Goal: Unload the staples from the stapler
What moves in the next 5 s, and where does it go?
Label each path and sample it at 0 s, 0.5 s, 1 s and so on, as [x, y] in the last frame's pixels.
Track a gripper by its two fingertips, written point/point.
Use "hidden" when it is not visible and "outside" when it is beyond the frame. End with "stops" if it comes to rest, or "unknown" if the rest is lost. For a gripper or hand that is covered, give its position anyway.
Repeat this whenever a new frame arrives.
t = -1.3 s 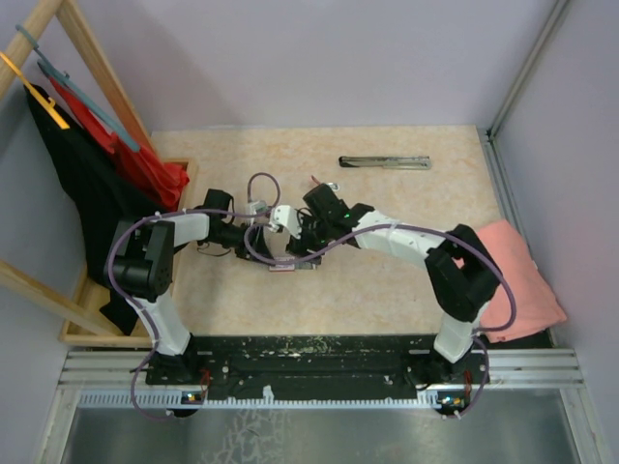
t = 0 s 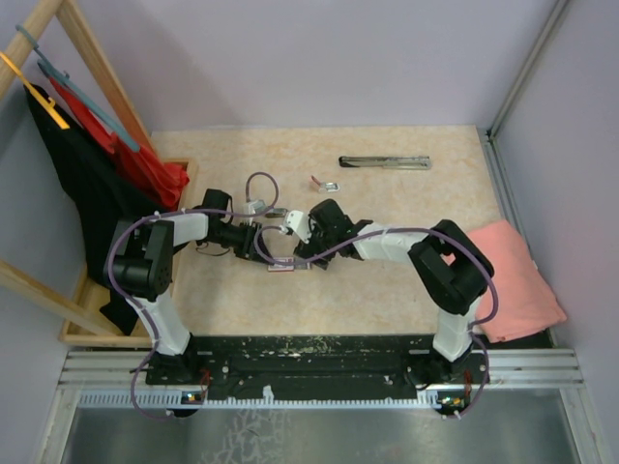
small red and white staple box: [288, 265] [281, 265] [280, 265] [280, 265] hidden hidden hidden hidden hidden [338, 222] [338, 222]
robot's left gripper: [270, 261]/[274, 262] [270, 261]/[274, 262] [270, 261]/[275, 262] [256, 249]/[268, 253] [219, 229]/[235, 237] [205, 228]/[221, 236] [206, 229]/[221, 238] [207, 231]/[222, 239] [207, 231]/[222, 239] [207, 231]/[222, 239] [194, 215]/[214, 226]
robot's right gripper: [312, 260]/[320, 240] [296, 262]/[304, 243] [297, 262]/[305, 242] [305, 260]/[312, 237] [281, 275]/[285, 250] [278, 272]/[281, 254] [284, 266]/[286, 251] [305, 250]/[307, 237] [329, 233]/[331, 220] [339, 231]/[343, 212] [356, 191]/[377, 163]

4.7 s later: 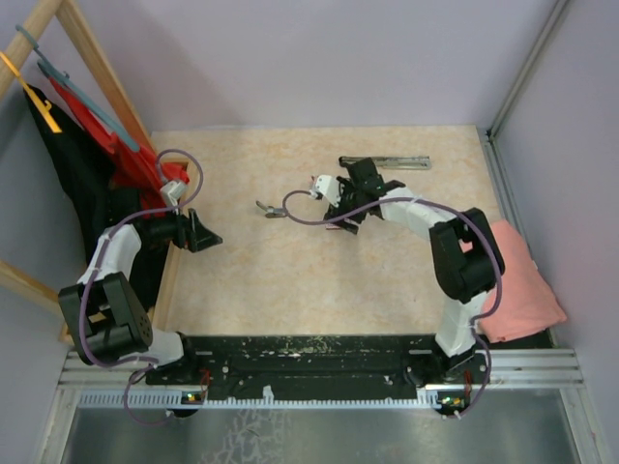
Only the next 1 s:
robot's left gripper: [206, 230]/[221, 238] [188, 205]/[211, 219] [185, 217]/[212, 235]
robot's right gripper: [342, 226]/[350, 203] [380, 195]/[411, 172] [415, 221]/[454, 209]

